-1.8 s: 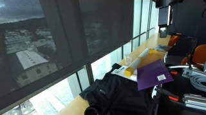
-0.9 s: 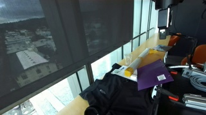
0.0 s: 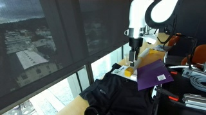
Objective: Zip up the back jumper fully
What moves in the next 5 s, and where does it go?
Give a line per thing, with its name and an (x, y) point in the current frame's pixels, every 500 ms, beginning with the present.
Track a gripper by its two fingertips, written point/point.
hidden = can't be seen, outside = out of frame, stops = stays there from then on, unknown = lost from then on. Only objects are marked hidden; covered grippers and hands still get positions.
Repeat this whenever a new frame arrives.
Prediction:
gripper: (135, 60)/(132, 66) (128, 69)/(125, 75) (125, 75)/(122, 81) (125, 77)/(122, 83) (127, 77)/(124, 83) (127, 77)/(124, 84) (127, 78)/(123, 84) (127, 80)/(124, 86) (126, 82)/(125, 84) (126, 83)/(126, 83) (123, 81)/(123, 82)

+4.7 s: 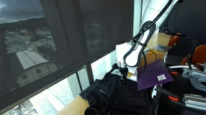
gripper: (125, 83)/(125, 83) (123, 81)/(123, 82) (120, 85)/(120, 86) (116, 89)/(116, 90) (113, 94)/(112, 95) (110, 100)/(110, 101) (108, 110)/(107, 111) (102, 113)/(102, 114) outside outside outside

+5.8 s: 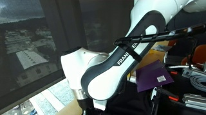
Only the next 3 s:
gripper: outside outside (104, 112)/(104, 113) (107, 108)/(107, 109) (108, 102)/(107, 110) (109, 89)/(106, 101) (118, 71)/(115, 79)

